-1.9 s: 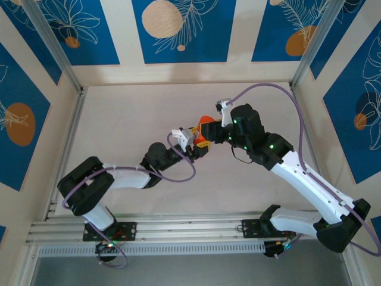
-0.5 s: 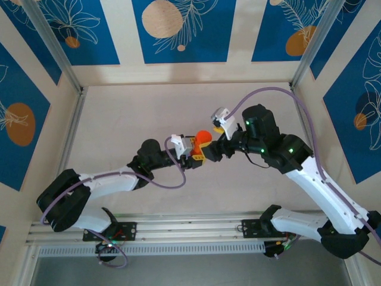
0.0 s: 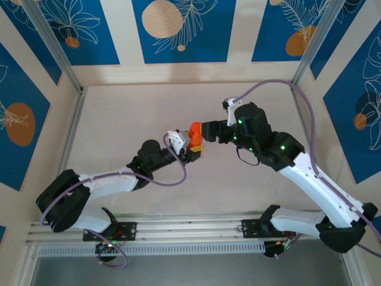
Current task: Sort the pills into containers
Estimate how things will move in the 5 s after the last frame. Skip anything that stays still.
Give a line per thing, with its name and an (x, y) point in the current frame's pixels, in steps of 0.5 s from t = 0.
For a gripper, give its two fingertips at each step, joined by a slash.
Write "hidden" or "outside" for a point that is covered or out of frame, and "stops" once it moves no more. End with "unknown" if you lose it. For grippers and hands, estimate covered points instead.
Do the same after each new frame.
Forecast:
orange pill bottle: (194, 141) (194, 140) (194, 140) (194, 141) (195, 146) (196, 154) (198, 160) (198, 156) (197, 146) (195, 141) (195, 141)
orange bottle cap: (197, 129) (196, 129) (196, 129) (197, 130) (200, 134) (202, 142) (204, 149) (204, 146) (202, 135) (199, 129) (198, 129)
robot's left gripper: (197, 136)/(203, 146) (195, 136)/(202, 145) (195, 136)/(202, 145) (195, 137)/(202, 146) (197, 138)/(203, 148) (203, 148)/(205, 160) (207, 156)/(206, 169) (206, 154)/(206, 167) (200, 138)/(205, 149) (198, 135)/(203, 146) (197, 135)/(203, 146)
robot's right gripper: (204, 125)/(222, 122) (192, 124)/(211, 120) (190, 125)/(207, 122) (192, 128)/(206, 126) (196, 132)/(204, 128) (198, 147)/(201, 137) (201, 159)/(200, 142) (204, 161)/(202, 136) (204, 124)/(220, 117) (195, 124)/(212, 122) (193, 125)/(208, 123)

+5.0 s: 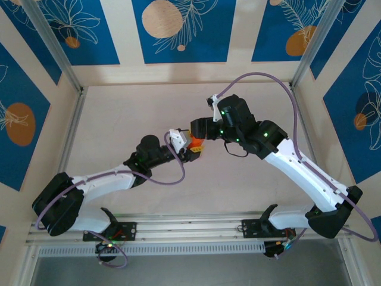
orange pill bottle: (195, 141) (195, 143) (195, 145) (195, 157) (195, 161) (194, 156) (193, 148) (192, 140) (192, 139) (192, 142) (193, 154)
orange bottle cap: (198, 129) (199, 131) (201, 133) (202, 146) (203, 152) (201, 146) (199, 137) (197, 129) (196, 127) (197, 131) (199, 143)
robot's left gripper: (197, 135)/(203, 146) (196, 135)/(202, 145) (198, 138)/(203, 149) (203, 154)/(204, 166) (203, 159)/(202, 171) (203, 156)/(203, 168) (200, 141)/(204, 153) (196, 134)/(202, 145) (196, 134)/(202, 144) (197, 136)/(202, 147) (201, 148)/(202, 160)
robot's right gripper: (193, 125)/(208, 123) (193, 128)/(206, 126) (195, 135)/(204, 130) (199, 154)/(200, 142) (202, 162)/(198, 144) (209, 160)/(206, 134) (197, 135)/(209, 117) (197, 129)/(213, 120) (190, 131)/(205, 121) (190, 131)/(199, 124) (195, 152)/(194, 139)

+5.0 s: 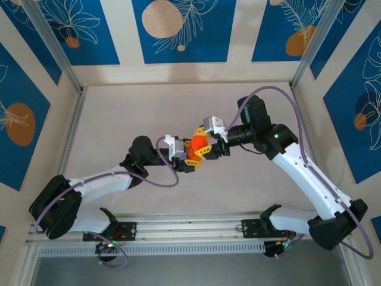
orange pill bottle: (193, 154) (192, 149) (192, 144) (189, 136) (188, 133) (188, 134) (188, 135) (190, 141) (193, 152) stops
orange bottle cap: (199, 143) (198, 138) (196, 133) (192, 124) (191, 121) (192, 122) (193, 124) (195, 130) (198, 141) stops
robot's left gripper: (201, 148)/(202, 160) (201, 152)/(201, 165) (200, 145)/(201, 157) (192, 129)/(198, 139) (190, 128)/(197, 137) (191, 129)/(197, 139) (192, 130)/(198, 140) (195, 137)/(200, 147) (201, 149)/(201, 161) (201, 150)/(201, 163) (199, 143)/(201, 155)
robot's right gripper: (195, 152)/(194, 139) (200, 161)/(193, 143) (204, 157)/(202, 134) (196, 130)/(209, 119) (189, 130)/(204, 122) (186, 125)/(201, 116) (187, 124)/(196, 118) (192, 133)/(197, 125) (198, 150)/(196, 137) (200, 155)/(195, 137) (204, 155)/(201, 128)

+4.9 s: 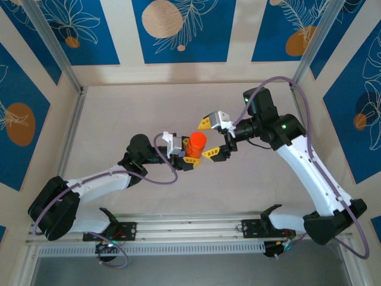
orange pill bottle: (193, 151) (188, 144) (182, 136) (182, 134) (183, 135) (184, 136) (185, 138) (186, 138) (188, 141) (190, 148) (193, 156)
orange bottle cap: (198, 140) (191, 132) (185, 124) (184, 122) (186, 122) (187, 123) (188, 125) (189, 126) (192, 129) (197, 138) (203, 147)
robot's left gripper: (200, 146)/(201, 158) (191, 133)/(197, 144) (183, 129)/(190, 138) (184, 131)/(192, 139) (186, 131)/(193, 140) (188, 132)/(195, 141) (189, 133)/(196, 143) (190, 134)/(196, 144) (191, 136)/(197, 146) (200, 152)/(202, 165) (200, 152)/(201, 165)
robot's right gripper: (202, 153)/(199, 130) (205, 145)/(211, 121) (204, 127)/(220, 119) (190, 132)/(205, 124) (183, 129)/(200, 120) (181, 127)/(197, 118) (182, 127)/(197, 119) (183, 127)/(196, 120) (186, 132)/(193, 125) (199, 154)/(196, 141) (202, 155)/(199, 141)

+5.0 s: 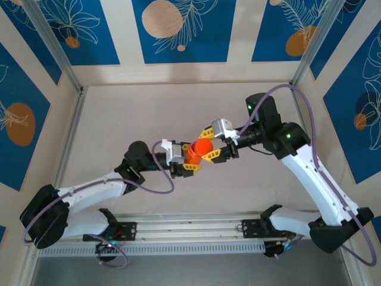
orange pill bottle: (193, 156) (184, 148) (174, 149) (169, 160) (170, 166) (172, 165) (171, 163) stops
orange bottle cap: (203, 147) (211, 139) (216, 139) (217, 146) stops
robot's left gripper: (200, 151)/(201, 164) (186, 143)/(192, 154) (173, 146)/(181, 155) (167, 160)/(175, 168) (165, 169)/(173, 176) (167, 169)/(174, 176) (166, 166)/(174, 173) (166, 166)/(174, 172) (166, 166)/(174, 171) stops
robot's right gripper: (202, 155)/(200, 141) (206, 141)/(210, 130) (212, 142)/(219, 136) (212, 147)/(219, 142) (211, 147)/(219, 142) stops

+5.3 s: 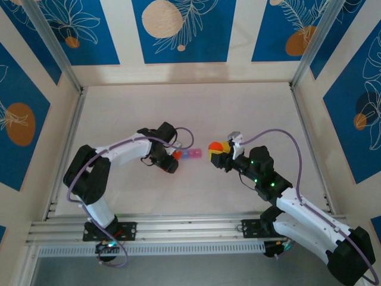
robot's left gripper: (164, 165)/(172, 169) (164, 164)/(172, 169) (165, 163)/(173, 168) (164, 163)/(172, 169) (164, 162)/(172, 168) (163, 160)/(171, 166) (162, 159)/(170, 165) (163, 160)/(170, 166) (163, 158)/(170, 164) (161, 158)/(167, 165) (161, 156)/(166, 164)

